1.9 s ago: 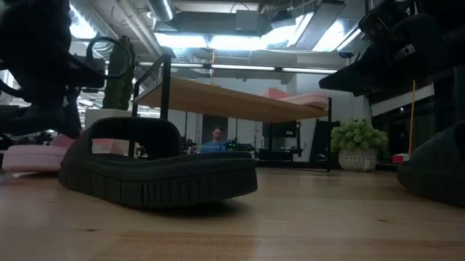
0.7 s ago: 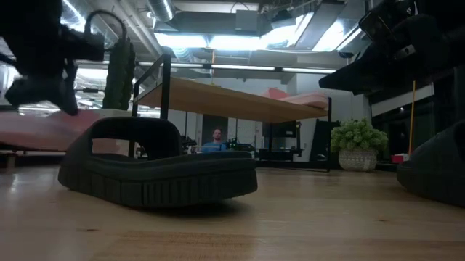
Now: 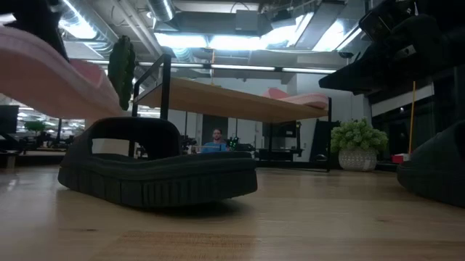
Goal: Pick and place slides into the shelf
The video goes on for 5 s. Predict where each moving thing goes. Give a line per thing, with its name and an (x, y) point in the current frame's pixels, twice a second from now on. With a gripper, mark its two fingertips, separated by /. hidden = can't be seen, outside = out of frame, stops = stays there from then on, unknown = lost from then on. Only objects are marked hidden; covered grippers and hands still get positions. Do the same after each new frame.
pink slide sandal: (48, 77) (49, 49) (81, 20) (141, 3) (168, 4) (187, 9) (196, 16) (203, 24) (207, 27) (207, 26) (212, 26)
robot's left gripper: (66, 67)/(66, 67) (52, 29)/(52, 29) outside outside outside outside (185, 5)/(185, 5) (196, 18)/(196, 18) (198, 18)/(198, 18) (198, 12)/(198, 12) (198, 7)/(198, 7)
robot's right gripper: (321, 87)/(320, 88) (321, 87)/(320, 88) (321, 87)/(320, 88) (321, 87)/(320, 88) (319, 79)/(318, 79) (300, 10)/(299, 11) outside outside outside (205, 9)/(207, 5) (207, 14)/(209, 10)

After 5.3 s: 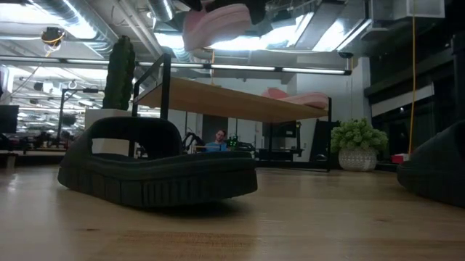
pink slide sandal: (215, 27) (214, 26) (223, 22) (248, 19) (266, 26) (262, 54) (259, 75) (262, 82) (265, 84) (266, 86) (266, 88)
robot's left gripper: (198, 6)/(198, 6) (198, 3)/(198, 3) outside outside outside outside stops
robot's right gripper: (207, 15)/(209, 11) (208, 14)/(208, 14) (217, 5)/(218, 5) (240, 10)/(240, 10) (249, 20)/(249, 20) (246, 50)/(246, 49) (243, 71)/(243, 70) (246, 79)/(245, 79) (248, 82)/(247, 82) (249, 84)/(249, 84) (250, 85)/(249, 84)

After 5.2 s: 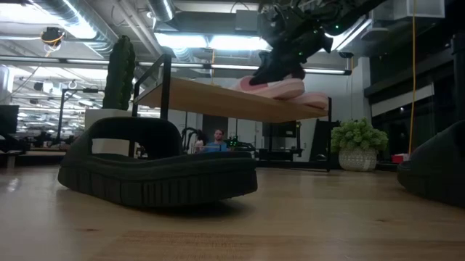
robot's left gripper: outside outside outside outside outside outside outside (124, 1)/(124, 1) outside outside outside
robot's right gripper: (251, 87)/(249, 86) (254, 92)/(252, 91) (255, 94)/(253, 91) (254, 92)/(252, 87) (262, 78)/(260, 76) (258, 63)/(256, 62) (277, 9)/(277, 9) (289, 16)/(289, 16) outside outside outside

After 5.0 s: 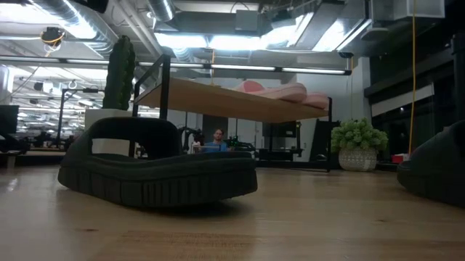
black slide sandal: (448, 168) (448, 168) (448, 168) (448, 168) (448, 168) (449, 168) (457, 168) (458, 167) (436, 123) (391, 61) (328, 14)
robot's right gripper: outside outside outside outside outside outside outside outside (441, 98)/(441, 97) (372, 24)/(371, 24) outside

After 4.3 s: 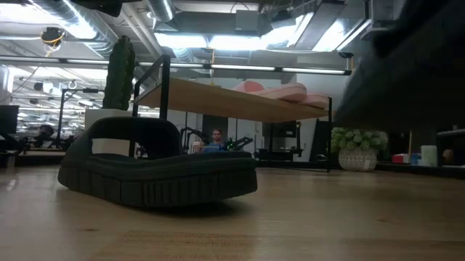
black slide sandal: (416, 80) (353, 33) (287, 11) (251, 18) (238, 37) (230, 50) (228, 70) (229, 76) (231, 79) stops
robot's right gripper: (400, 54)/(400, 53) outside outside outside (223, 30)/(223, 30) (216, 45)/(216, 45) (216, 66)/(216, 65) (218, 69)/(218, 69) (220, 72)/(220, 72) stops

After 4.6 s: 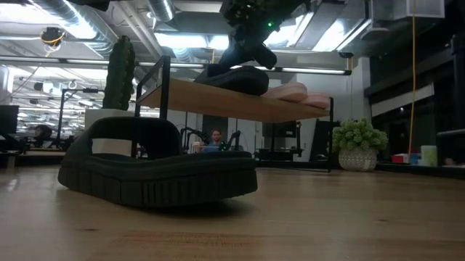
robot's right gripper: (220, 73)/(220, 73) (220, 73)/(220, 73) (220, 74)/(220, 73) (220, 75)/(219, 73) (220, 75)/(219, 73) (217, 67)/(216, 65) (220, 42)/(220, 41) (236, 38)/(236, 38) (269, 63)/(269, 63) (312, 39)/(312, 39) (337, 49)/(336, 50)

